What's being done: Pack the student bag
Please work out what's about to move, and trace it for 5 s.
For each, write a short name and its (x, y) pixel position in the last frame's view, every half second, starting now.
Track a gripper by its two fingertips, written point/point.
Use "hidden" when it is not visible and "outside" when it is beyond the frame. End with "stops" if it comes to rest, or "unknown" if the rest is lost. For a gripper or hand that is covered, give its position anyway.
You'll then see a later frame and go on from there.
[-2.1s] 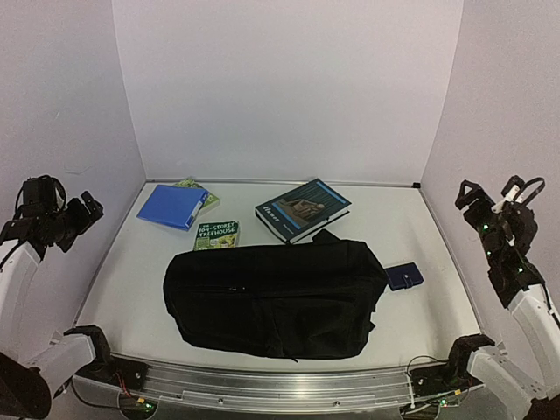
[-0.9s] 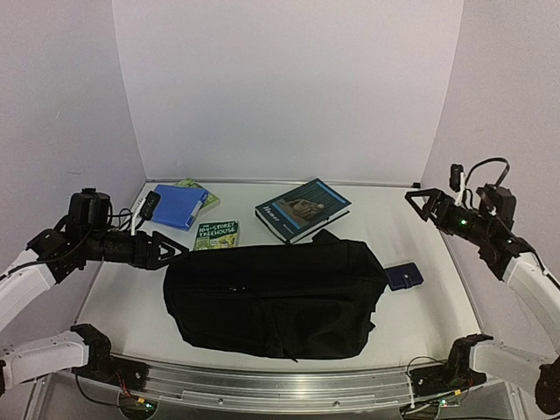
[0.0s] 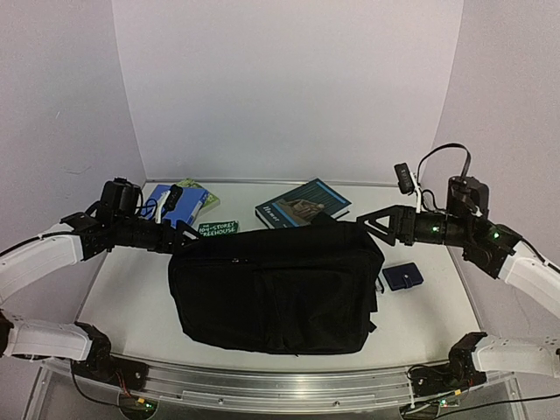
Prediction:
black backpack: (276, 287) (272, 280) (258, 300) (259, 302) (259, 302) (260, 301) (261, 293) stops
left gripper: (202, 237)/(200, 235) (211, 230)/(208, 228) (220, 236)/(218, 234) (207, 231)/(197, 220) (187, 244)/(176, 228) (175, 276)/(172, 261) (189, 245)/(187, 235) (191, 222)/(179, 211) (180, 223)/(162, 206) (195, 230)/(180, 212) (230, 232)/(219, 216)
right gripper: (356, 220)/(360, 218) (349, 216)/(353, 212) (321, 233)/(325, 229) (327, 236)/(336, 226) (334, 252)/(342, 238) (342, 280)/(345, 268) (348, 286)/(352, 274) (322, 278)/(331, 262) (286, 294)/(291, 282) (273, 319)/(272, 309) (271, 315)/(271, 309)

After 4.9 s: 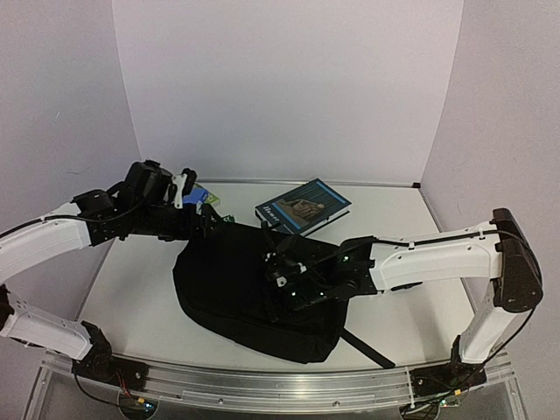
left gripper: (224, 224)/(211, 207) (254, 272)/(251, 258) (260, 290)/(258, 279) (256, 292)/(254, 286) (254, 293)/(253, 288) (252, 292)/(251, 288) (248, 292)/(247, 288) (252, 288)/(249, 280) (267, 273)/(267, 260) (274, 258)/(283, 245) (270, 261)/(280, 248)
right gripper: (270, 317)/(270, 311) (274, 307)/(274, 302) (278, 305)/(278, 299) (281, 300)/(281, 295) (281, 293)/(282, 288) (286, 276)/(287, 271) (296, 252)/(297, 248) (295, 238)/(297, 233) (305, 231)/(311, 220) (318, 238)/(328, 220) (325, 252)/(334, 234)

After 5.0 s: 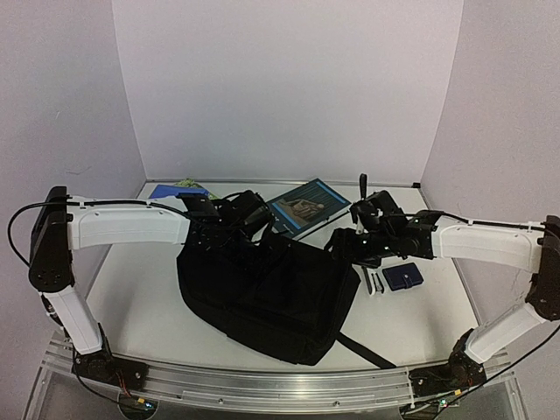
black backpack: (268, 293) (268, 293) (263, 290) (259, 277) (250, 282) stops
left gripper: (270, 261)/(280, 249) (270, 261)/(275, 255) (251, 263)/(254, 259) (233, 265)/(234, 261) (222, 272)/(223, 268) (220, 274)/(221, 270) (222, 274)/(223, 270) (227, 275)/(228, 271) (229, 274)/(231, 268) (224, 261)/(224, 249) (230, 239)/(221, 221)
right gripper: (326, 253)/(334, 234) (340, 277)/(343, 262) (337, 269)/(339, 263) (315, 235)/(317, 228) (272, 241)/(275, 226) (254, 264)/(255, 252) (254, 263)/(255, 258) (262, 249)/(263, 243) (269, 233)/(272, 225) (285, 225)/(295, 207) (349, 259)/(360, 244)

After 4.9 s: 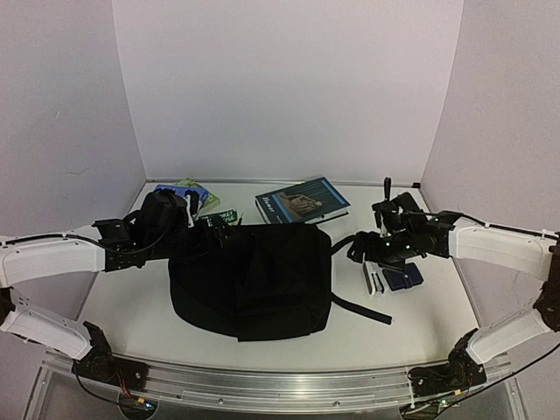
white stapler: (374, 277) (374, 277) (371, 277) (361, 252) (335, 199) (318, 206) (301, 211) (276, 214) (214, 226) (199, 237) (197, 245)
left gripper: (229, 240)/(221, 221) (231, 238)/(219, 219) (234, 239)/(223, 221) (263, 234)/(249, 219) (304, 208)/(297, 202) (313, 204)/(308, 200) (309, 201)/(305, 199) (282, 204)/(277, 201) (221, 215)/(215, 212) (206, 225)/(200, 222) (203, 232)/(197, 229)
right gripper: (347, 255)/(357, 237) (358, 275)/(374, 270) (366, 282)/(375, 282) (357, 256)/(364, 254) (333, 205)/(337, 202) (317, 213)/(321, 211) (309, 216)/(314, 212) (301, 220)/(308, 214) (260, 260)/(264, 248) (245, 277)/(246, 265) (241, 278)/(242, 271)

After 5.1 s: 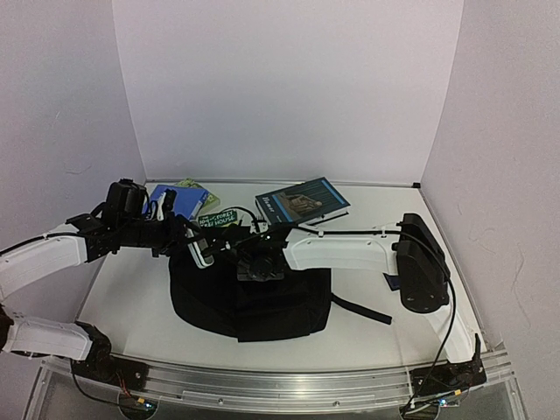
white stapler: (197, 247) (219, 253) (241, 255) (246, 262) hidden hidden hidden hidden hidden hidden hidden
left gripper: (202, 234)/(196, 230) (222, 239)/(216, 236) (242, 241)/(236, 238) (249, 251)/(244, 247) (255, 257)/(251, 251) (260, 264)/(259, 255) (260, 262)/(255, 249) (227, 247)/(216, 231) (220, 238)/(207, 222) stops
right gripper: (241, 278)/(242, 272) (247, 263)/(248, 258) (251, 264)/(252, 259) (252, 263)/(253, 258) (255, 263)/(256, 258) (257, 263)/(258, 258) (265, 263)/(267, 255) (272, 235)/(282, 220) (384, 242)/(410, 267) (414, 272)/(428, 294) (408, 272)/(420, 288)

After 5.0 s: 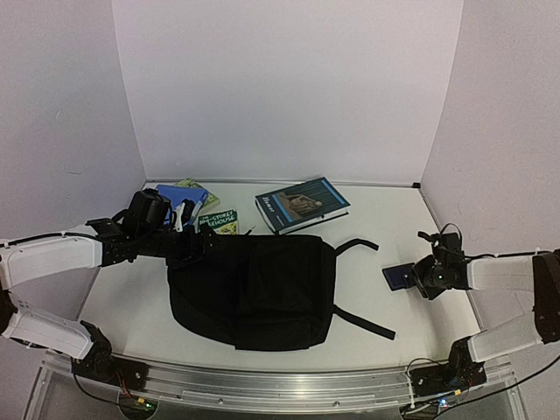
navy blue wallet: (403, 276) (401, 275) (401, 268) (386, 235) (336, 197) (306, 200) (294, 201) (289, 207) (234, 197) (196, 223) (193, 228)
left gripper: (220, 241)/(207, 225) (219, 241)/(205, 225) (217, 240)/(202, 223) (243, 226)/(229, 213) (278, 212)/(270, 206) (284, 205)/(279, 202) (285, 202)/(281, 200) (281, 206)/(278, 205) (228, 196)/(224, 194) (188, 223)/(185, 220) (187, 229)/(184, 227)
right gripper: (408, 272)/(420, 288) (408, 274)/(414, 282) (412, 259)/(416, 265) (401, 223)/(404, 227) (352, 181)/(356, 184) (322, 182)/(326, 183) (312, 181)/(316, 182) (309, 175)/(315, 185) (297, 200)/(311, 189) (251, 268)/(254, 255) (242, 278)/(244, 267)

